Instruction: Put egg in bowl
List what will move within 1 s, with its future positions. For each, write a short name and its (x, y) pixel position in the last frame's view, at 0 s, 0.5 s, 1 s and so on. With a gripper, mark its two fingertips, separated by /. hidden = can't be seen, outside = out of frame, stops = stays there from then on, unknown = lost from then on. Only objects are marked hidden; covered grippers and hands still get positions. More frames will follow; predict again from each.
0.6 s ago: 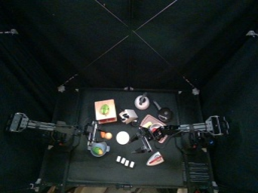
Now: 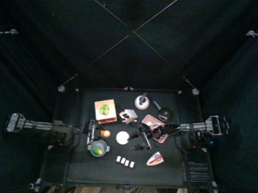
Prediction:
brown egg: (106, 133) (100, 143) (100, 145)
robot's left gripper: (107, 131)/(106, 140) (102, 142)/(99, 151) (101, 142)/(99, 151)

